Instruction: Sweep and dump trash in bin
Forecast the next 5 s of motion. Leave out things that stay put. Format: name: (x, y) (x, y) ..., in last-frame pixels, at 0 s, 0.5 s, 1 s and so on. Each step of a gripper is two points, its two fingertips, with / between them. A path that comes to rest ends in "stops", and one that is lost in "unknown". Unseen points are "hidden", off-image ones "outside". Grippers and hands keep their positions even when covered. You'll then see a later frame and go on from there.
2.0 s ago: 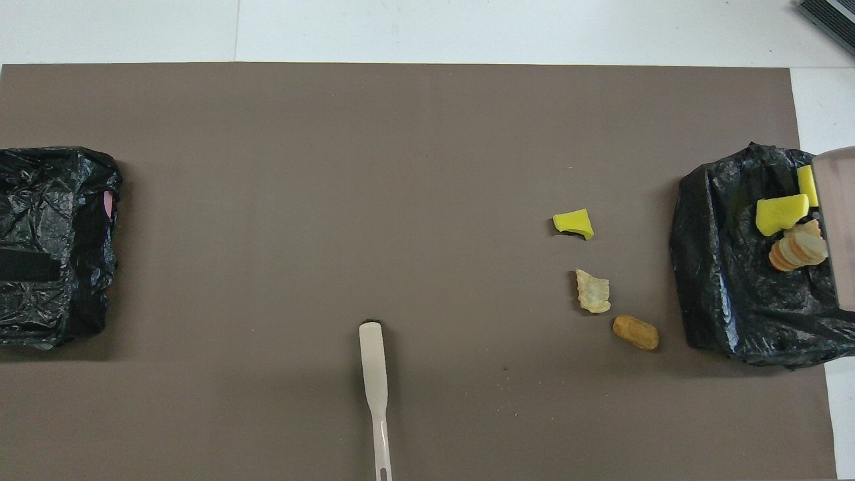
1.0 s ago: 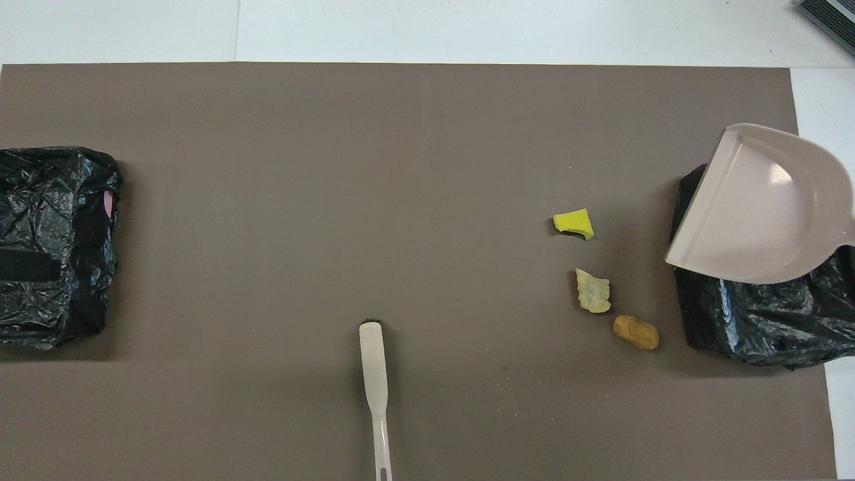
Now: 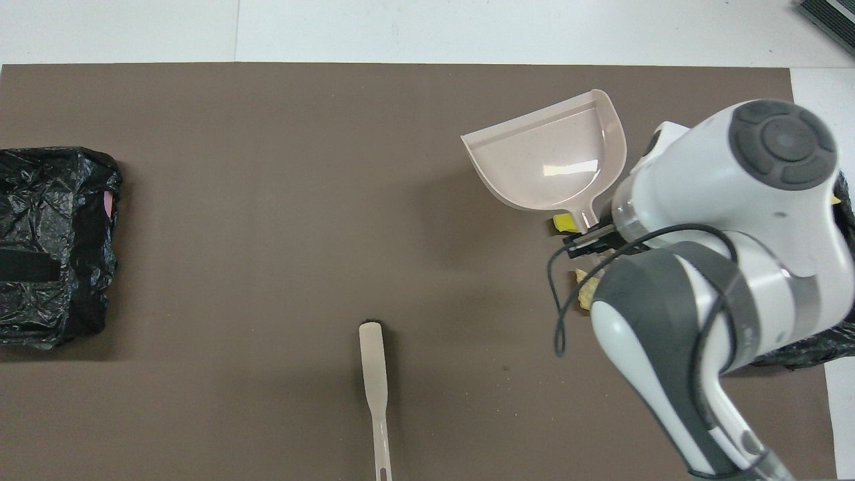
beige dustpan: (552, 160) (460, 170) (411, 176) (381, 176) stops
robot's left gripper: (47, 269)/outside (47, 269)/outside (47, 269)/outside (47, 269)/outside (47, 269)/outside (47, 269)/outside (47, 269)/outside (47, 269)/outside (56, 270)/outside (241, 247)/(168, 243) (367, 234)/(306, 231)
robot's right gripper: (601, 240)/(582, 247) (480, 247)/(460, 249) (405, 247)/(388, 247) (390, 242)/(370, 241) (413, 230)/(362, 229) (456, 225)/(398, 229) (504, 271)/(444, 277) (497, 327)/(440, 334) (481, 367)/(426, 374) (442, 393)/(389, 398) (415, 433)/(362, 438)

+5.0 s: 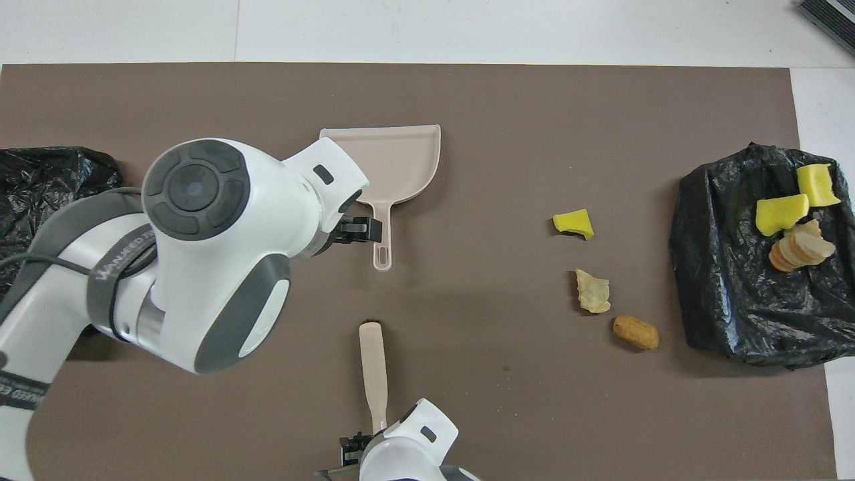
beige dustpan: (381, 175) (381, 175) (381, 175) (381, 175) (381, 175) (381, 175) (381, 175) (387, 174) (384, 165) (342, 208) (332, 262)
beige hand brush: (377, 398) (379, 398) (382, 397) (417, 383) (469, 365) (528, 337) (589, 304) (613, 273) (642, 270) (661, 322) (667, 367)
robot's left gripper: (363, 233)/(302, 230) (415, 245)/(361, 243) (405, 258)/(353, 257) (406, 254)/(355, 253) (406, 251)/(355, 250) (404, 252)/(355, 252) (401, 255)/(361, 254) (389, 252)/(371, 251) (348, 239)/(332, 230) (250, 243)/(241, 225) (225, 285)/(222, 265)
robot's right gripper: (415, 432)/(363, 437) (402, 443)/(371, 446) (392, 440)/(378, 441) (416, 429)/(402, 429) (472, 412)/(457, 410) (530, 389)/(515, 388) (601, 349)/(584, 349) (629, 314)/(614, 315) (657, 309)/(641, 310) (672, 360)/(655, 360) (679, 417)/(662, 414)

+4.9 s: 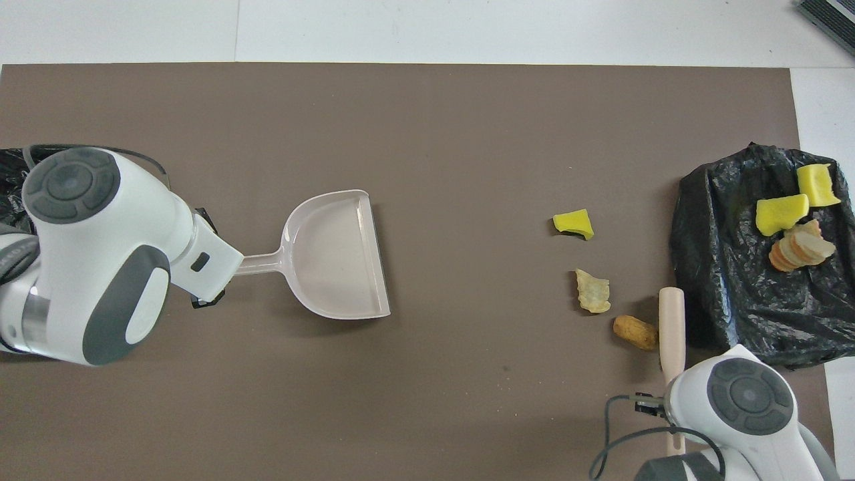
beige dustpan: (326, 258) (355, 279) (375, 270) (377, 263) (377, 261) (376, 260) (375, 258) (377, 252) (381, 237) (381, 245) (378, 251)
beige hand brush: (672, 366) (648, 369) (591, 327) (528, 297) (503, 282) (563, 239) (619, 215) (591, 235) (505, 268) (428, 309) (445, 287)
yellow sponge piece: (573, 223) (573, 223) (573, 223) (573, 223) (573, 223) (573, 223) (573, 223) (554, 227) (471, 238) (401, 229) (386, 239)
croissant piece: (592, 291) (592, 291) (565, 268) (526, 249) (506, 243) (506, 243) (506, 243) (496, 245) (460, 252) (451, 257) (458, 250)
brown nugget: (636, 331) (620, 329) (570, 305) (511, 285) (467, 278) (468, 278) (468, 278) (469, 278) (463, 292) (424, 349) (428, 410)
robot's left gripper: (219, 276)/(217, 256) (257, 308)/(253, 290) (285, 309)/(279, 291) (289, 309)/(281, 292) (289, 309)/(282, 292) (289, 308)/(282, 292) (289, 306)/(282, 290) (290, 306)/(282, 289) (297, 283)/(288, 267) (296, 294)/(288, 278) (290, 295)/(284, 278)
robot's right gripper: (680, 410)/(664, 407) (656, 413)/(640, 410) (598, 369)/(584, 368) (532, 337)/(518, 337) (506, 331)/(491, 331) (580, 284)/(565, 287) (650, 247)/(636, 252) (607, 266)/(595, 271) (525, 301)/(513, 307) (451, 350)/(438, 356) (471, 332)/(456, 338)

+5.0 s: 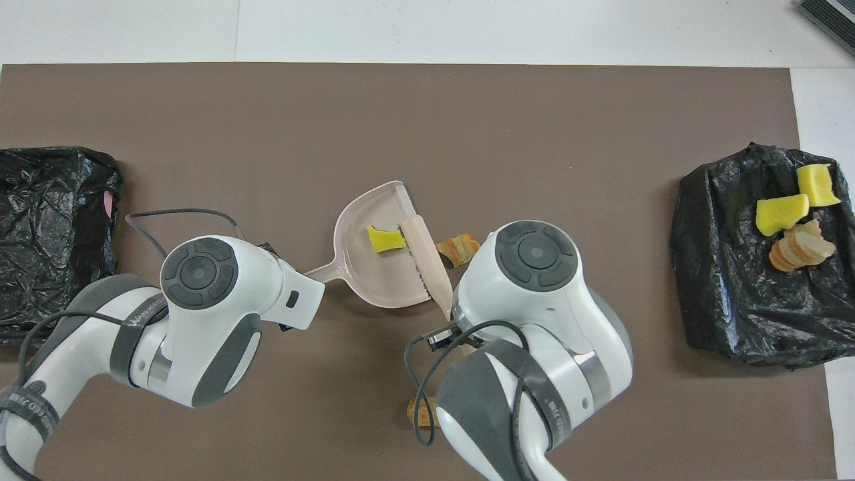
beige hand brush: (441, 289) (508, 262) (473, 284) (446, 297) (436, 302) (431, 365) (421, 455) (430, 475) (459, 429) (506, 371) (532, 329)
croissant piece: (458, 250) (458, 250) (431, 260) (406, 276) (398, 282) stops
brown nugget: (427, 410) (429, 406) (429, 406) (429, 406) (429, 406) hidden (429, 406) (429, 406) (450, 387) (495, 337) (522, 307)
robot's right gripper: (468, 335)/(454, 340) (530, 302)/(516, 305) (506, 315)/(493, 318) (456, 338)/(442, 340) (444, 344)/(429, 346) (462, 412)/(447, 419) outside outside (494, 470)/(483, 480) (541, 404)/(531, 413) (563, 360)/(553, 369)

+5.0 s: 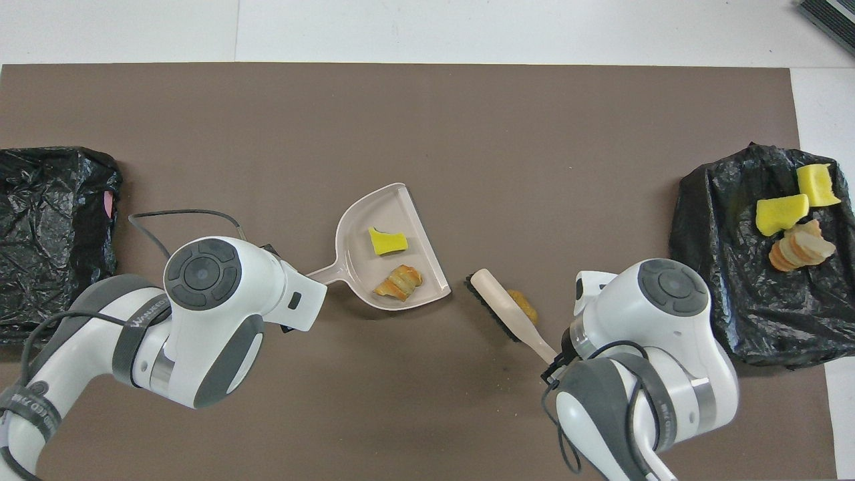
beige dustpan: (379, 253) (393, 268) (398, 278) (400, 289) (400, 288) (401, 286) (398, 277) (369, 249) (312, 212) (228, 197) (76, 210)
beige hand brush: (529, 331) (583, 294) (593, 311) (589, 324) (519, 330) (447, 334) (468, 326) (486, 328) (455, 358) (410, 390) (390, 400)
yellow sponge piece: (387, 242) (403, 256) (409, 266) (410, 277) (405, 274) (394, 262) (382, 250) (349, 227) (288, 193) (203, 178) (57, 190)
croissant piece: (399, 283) (409, 302) (412, 312) (412, 323) (409, 323) (404, 321) (404, 311) (382, 282) (332, 246) (254, 233) (109, 246)
brown nugget: (521, 307) (529, 302) (529, 302) (529, 302) (479, 301) (415, 297) (392, 288) (361, 264) (306, 230) (223, 219) (77, 232)
robot's left gripper: (292, 296)/(285, 280) (302, 302)/(297, 284) (311, 307)/(308, 289) (304, 319)/(301, 301) (307, 314)/(304, 295) (307, 313)/(304, 295) (306, 310)/(302, 292) (288, 298)/(280, 281) (219, 273)/(208, 257) (125, 267)/(113, 250) outside
robot's right gripper: (562, 362)/(552, 371) (613, 332)/(602, 338) (632, 341)/(620, 344) (602, 365)/(588, 366) (531, 372)/(518, 372) (453, 377)/(439, 377) (466, 376)/(452, 377) (510, 368)/(495, 369) (473, 413)/(457, 415) (422, 440)/(407, 441) (401, 446)/(387, 448)

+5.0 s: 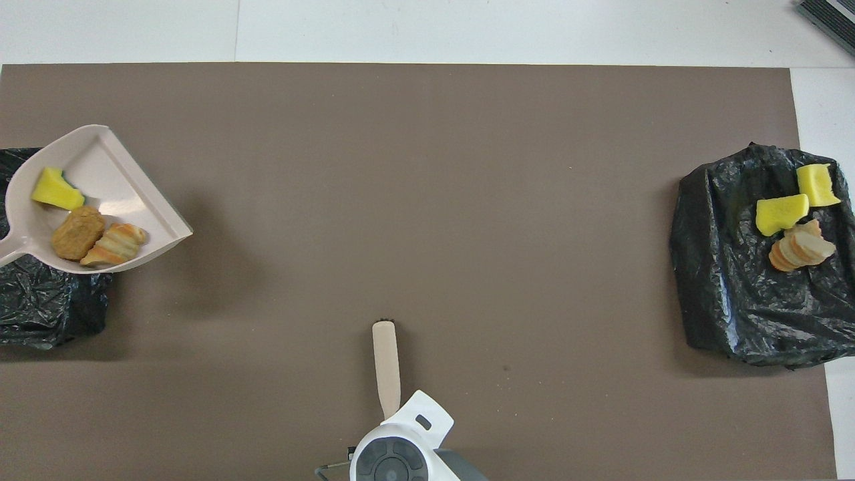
beige dustpan: (80, 208) (6, 238) (3, 277) hidden hidden hidden hidden hidden (1, 227) (11, 213) (82, 183)
croissant piece: (115, 244) (5, 264) hidden hidden (25, 289) stops
brown nugget: (77, 232) hidden hidden hidden (44, 253) (44, 253) (44, 253) (44, 253) (44, 253) hidden (44, 253)
robot's right gripper: (401, 446)/(387, 448) (411, 444)/(381, 447) (435, 429)/(378, 432) (498, 376)/(436, 387) (601, 299)/(536, 318) (693, 263)/(629, 278) (718, 259)/(653, 270) (727, 258)/(662, 267) (785, 238)/(717, 242) (808, 229)/(736, 234) (816, 229)/(742, 233)

